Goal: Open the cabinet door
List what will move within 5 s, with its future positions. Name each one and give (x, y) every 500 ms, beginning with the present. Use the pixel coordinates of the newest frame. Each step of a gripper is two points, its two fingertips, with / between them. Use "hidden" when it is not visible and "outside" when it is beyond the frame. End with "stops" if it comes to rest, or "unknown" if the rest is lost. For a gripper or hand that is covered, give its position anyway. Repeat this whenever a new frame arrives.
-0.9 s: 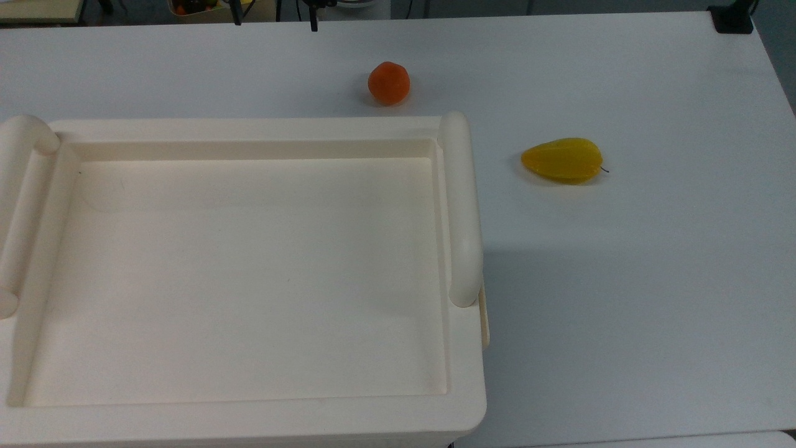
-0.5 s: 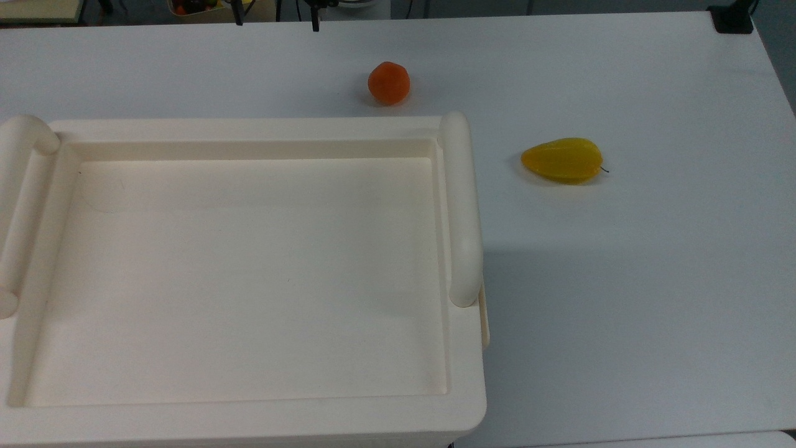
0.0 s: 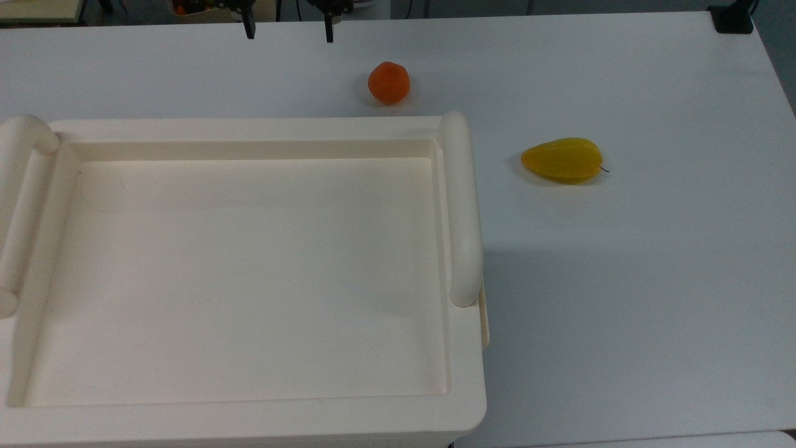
gripper: (258, 33)/(329, 36) (306, 93)/(383, 90) (323, 115)/(405, 115) (332, 149)/(413, 155) (350, 159)/(415, 164) (364, 170)/(415, 173) (377, 178)/(409, 179) (387, 178)/(400, 179) (386, 172)/(399, 173) (380, 138)/(393, 139) (341, 89)/(408, 96)

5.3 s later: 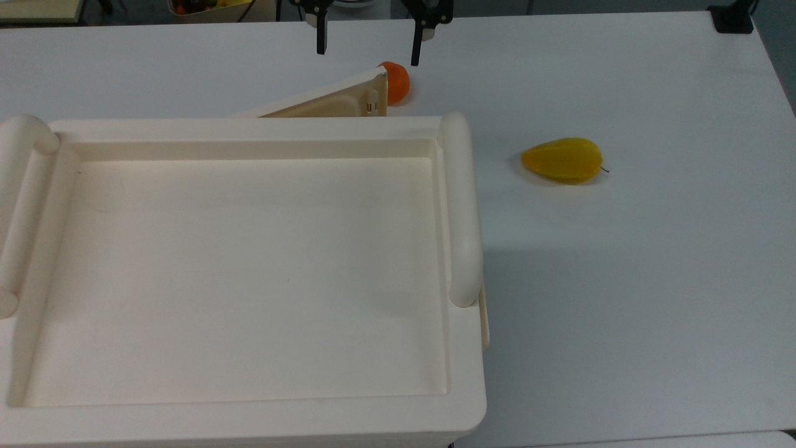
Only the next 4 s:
cream cabinet door: (272, 131) (267, 124) (256, 115) (234, 101) (183, 82) (141, 78) (119, 80) stops
gripper: (328, 54)/(411, 64) (334, 42)/(429, 48) (343, 83)/(433, 88) (324, 44)/(404, 48) (269, 6)/(346, 4) (241, 7)/(317, 3) (260, 18)/(329, 16) stops

